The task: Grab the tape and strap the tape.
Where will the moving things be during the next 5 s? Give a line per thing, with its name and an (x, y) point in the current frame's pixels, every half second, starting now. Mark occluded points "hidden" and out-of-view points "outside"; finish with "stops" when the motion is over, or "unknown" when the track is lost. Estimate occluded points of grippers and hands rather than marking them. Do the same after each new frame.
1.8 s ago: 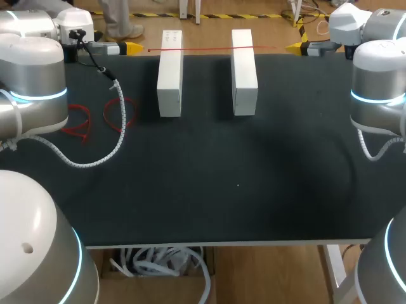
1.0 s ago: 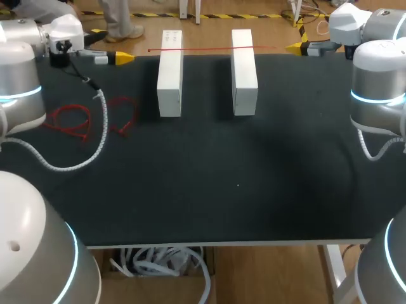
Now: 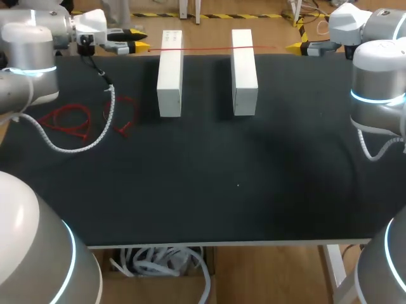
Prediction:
red zip tie: (212, 49) (212, 49) (212, 49) (212, 49) (212, 49) (212, 49) (212, 49) (211, 49) (216, 47) (222, 45) (229, 41)
robot's left gripper: (144, 40) (149, 41) (144, 46) (144, 47) (146, 47) (149, 47) (149, 49) (149, 50) (146, 47) (156, 33) (169, 16)

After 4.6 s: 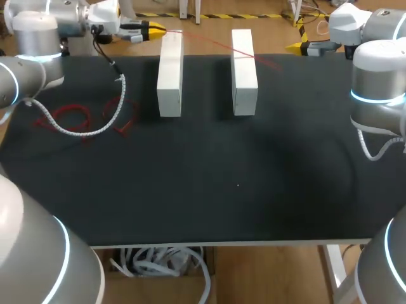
red zip tie: (223, 45) (231, 40) (240, 20) (243, 15) (252, 10) (263, 8) (267, 7) (268, 7) stops
robot's left gripper: (161, 29) (170, 13) (177, 1) outside (187, 0) outside outside outside stops

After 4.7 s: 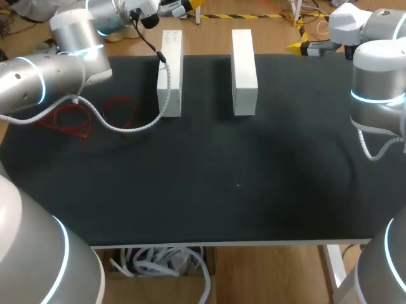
robot's right gripper: (308, 33) (311, 24) (308, 22) (305, 20) (306, 21) (297, 21) (306, 28) (296, 29) (301, 25) (306, 25) (310, 23)

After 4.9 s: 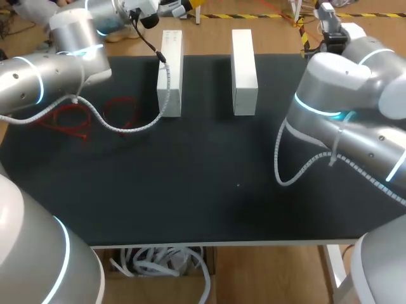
robot's right gripper: (309, 24) (307, 24) (314, 25) (315, 27) (315, 30) (319, 31) (318, 28) (315, 31) (316, 33) (318, 31) (317, 29)

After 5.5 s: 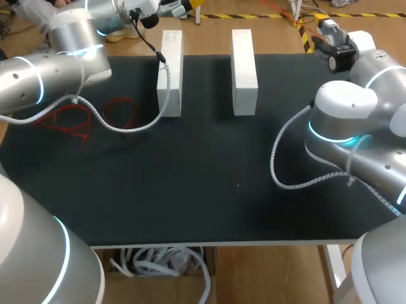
red zip tie: (271, 6) (271, 6) (271, 7) (268, 12) (268, 17) (268, 28) (266, 31) (263, 32) (262, 33) stops

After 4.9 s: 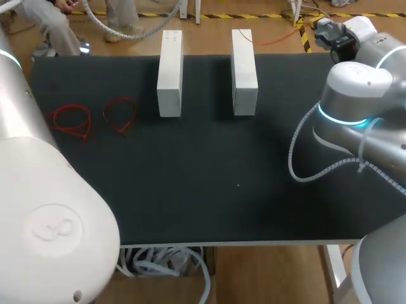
red zip tie: (260, 35) (261, 34) (261, 34) (262, 34) (264, 33) (266, 33) (268, 32) (273, 32) (278, 31) stops
robot's right gripper: (313, 24) (313, 24) (314, 23) (314, 23) (314, 23) (314, 23) (312, 16) (314, 17) (314, 17) (314, 16) (317, 13)

